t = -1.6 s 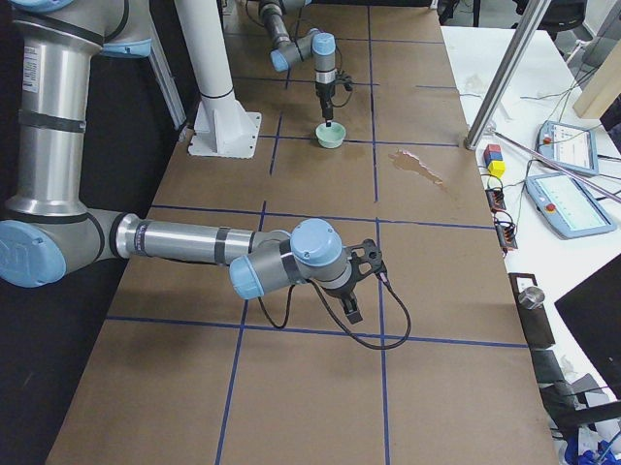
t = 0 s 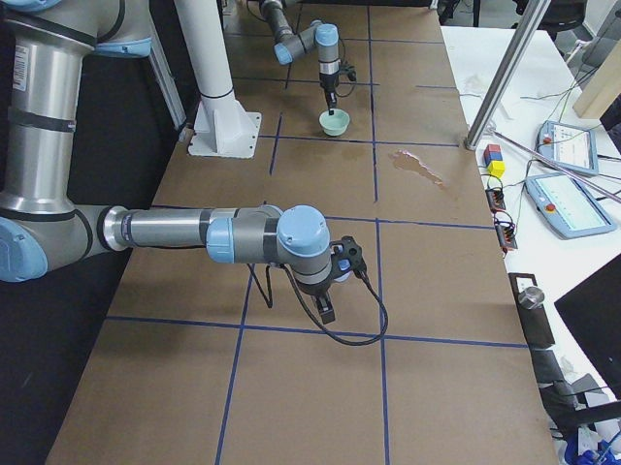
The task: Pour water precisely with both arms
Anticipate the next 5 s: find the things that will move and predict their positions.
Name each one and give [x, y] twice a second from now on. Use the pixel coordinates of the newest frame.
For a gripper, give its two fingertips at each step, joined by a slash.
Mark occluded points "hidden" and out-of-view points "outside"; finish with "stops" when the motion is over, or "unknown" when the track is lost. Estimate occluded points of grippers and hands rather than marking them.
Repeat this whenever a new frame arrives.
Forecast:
pale green bowl: [335, 122] [337, 100] [340, 78] [341, 62] [341, 53] stops
robot's left gripper: [336, 116]/[336, 116] [342, 93]/[342, 93] [346, 72]/[346, 72] [349, 53]/[349, 54] [348, 43]/[348, 43] [349, 45]/[349, 45] [349, 46]/[349, 46] [349, 46]/[349, 47] [351, 41]/[348, 46] [360, 21]/[357, 28] [356, 6]/[352, 14]
robot's right gripper: [313, 282]/[326, 315] [313, 282]/[326, 315] [312, 280]/[326, 313] [311, 277]/[325, 310] [310, 274]/[323, 306] [310, 273]/[324, 305] [310, 273]/[324, 305] [311, 272]/[325, 305] [311, 272]/[325, 304] [302, 275]/[314, 308] [295, 288]/[307, 320]

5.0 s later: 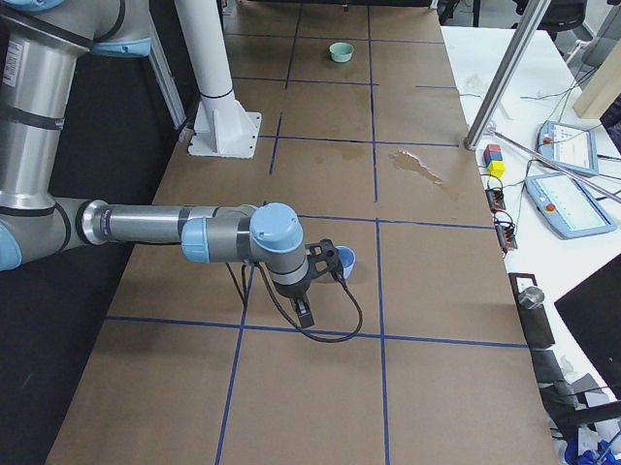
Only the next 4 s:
robot's left gripper: [356, 4]/[352, 12] outside outside outside outside outside stops
robot's right gripper: [295, 288]/[307, 321] [299, 285]/[311, 316] [308, 273]/[321, 304] [317, 264]/[332, 293] [319, 265]/[334, 294] [313, 270]/[327, 300] [300, 283]/[312, 315] [294, 288]/[305, 320] [294, 289]/[304, 321]

